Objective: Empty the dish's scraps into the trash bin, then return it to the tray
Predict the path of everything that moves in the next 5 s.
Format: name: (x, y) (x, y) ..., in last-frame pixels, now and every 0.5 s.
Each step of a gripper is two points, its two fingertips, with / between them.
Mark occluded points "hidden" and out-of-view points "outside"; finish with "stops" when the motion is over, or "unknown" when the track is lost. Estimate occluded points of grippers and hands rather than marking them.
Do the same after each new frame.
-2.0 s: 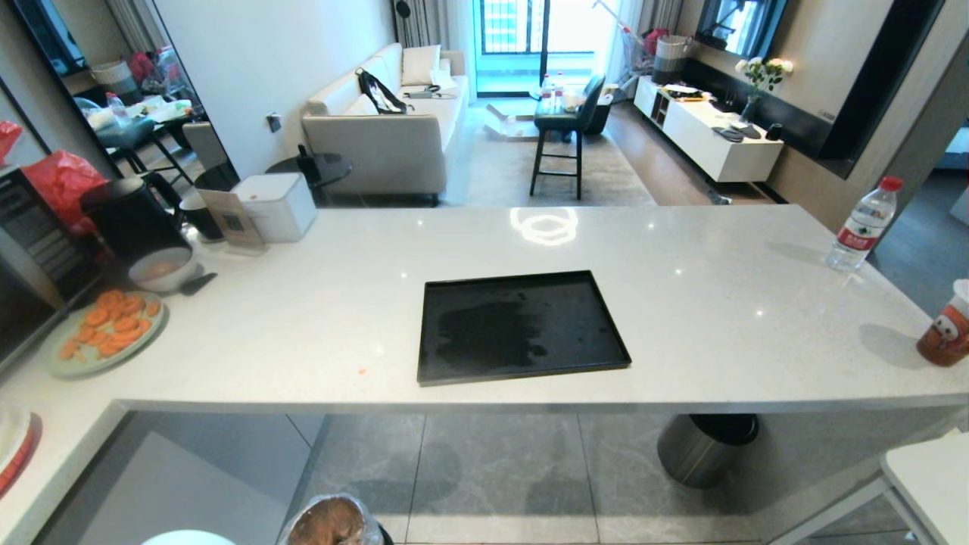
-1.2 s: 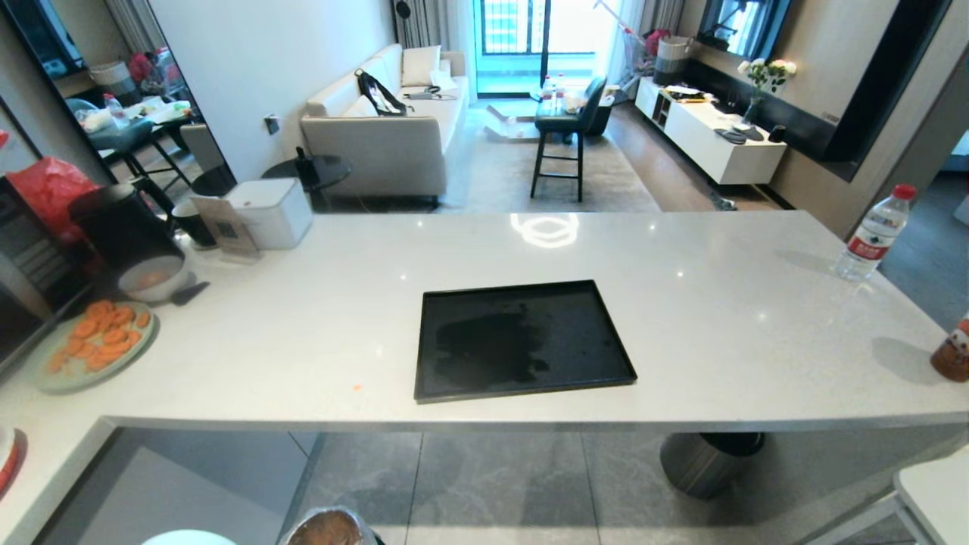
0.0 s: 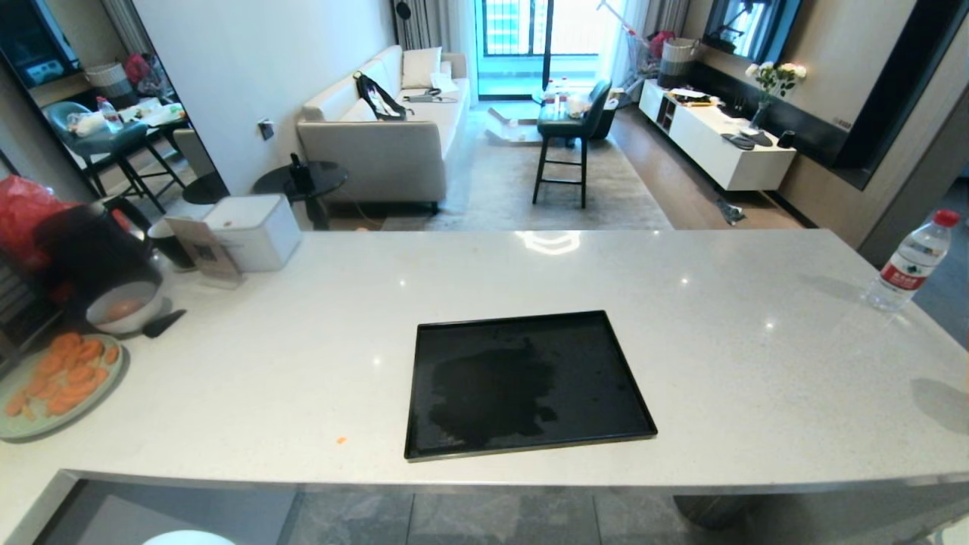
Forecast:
light blue bowl: (189, 539) (189, 539) (189, 534) (233, 480) (372, 413) (484, 369) (492, 359) (496, 352) (471, 369) (470, 381) (498, 372)
robot's left gripper: outside outside outside (189, 449)/(192, 451) (342, 374)/(345, 376) (455, 336)/(457, 338) (494, 320)/(496, 322) (491, 308)/(492, 310) (467, 331)/(468, 333) (471, 341)/(471, 344) (501, 334)/(502, 336)

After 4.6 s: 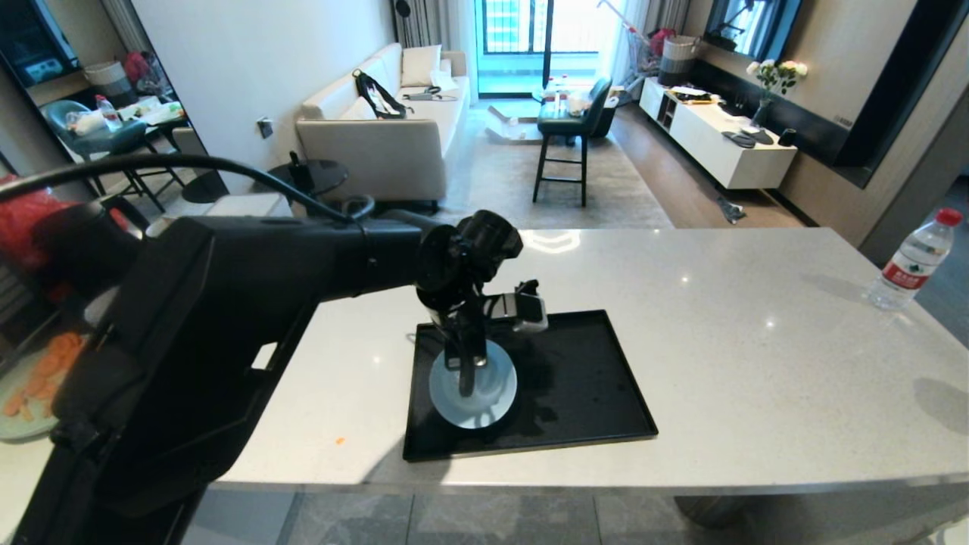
light blue bowl: (472, 383) (505, 369) (520, 357) (495, 363) (491, 386) (502, 385) stops
robot's left gripper: (475, 343)/(475, 345) (506, 334)/(507, 336) (493, 326)/(495, 327) (455, 351)/(457, 352) (458, 372)/(460, 373) (472, 367)/(474, 368) (478, 369)/(480, 370) (466, 362)/(497, 372) (457, 345)/(508, 360) (457, 317)/(495, 326) (439, 279)/(441, 280)

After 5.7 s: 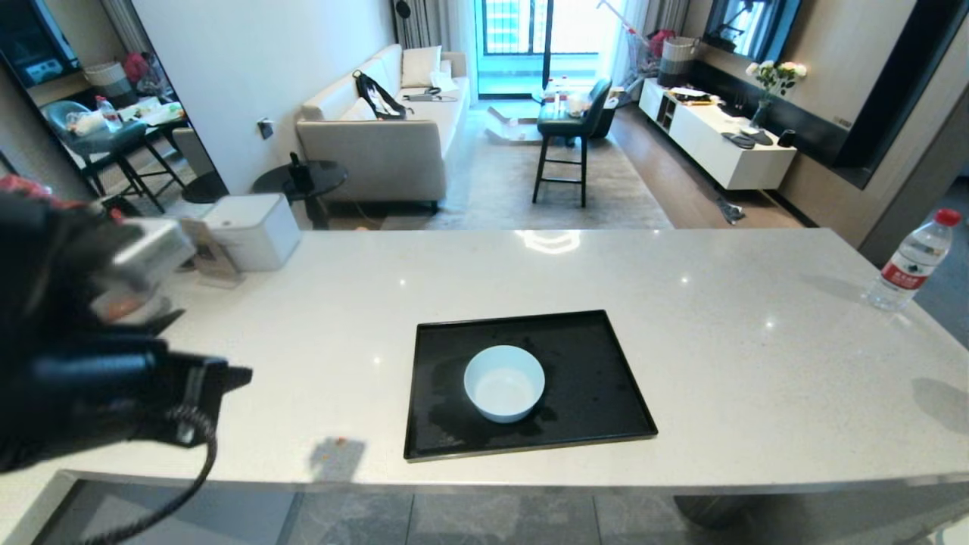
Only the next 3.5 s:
robot's left gripper: (249, 374)/(251, 374) (118, 519)/(120, 519) outside outside stops

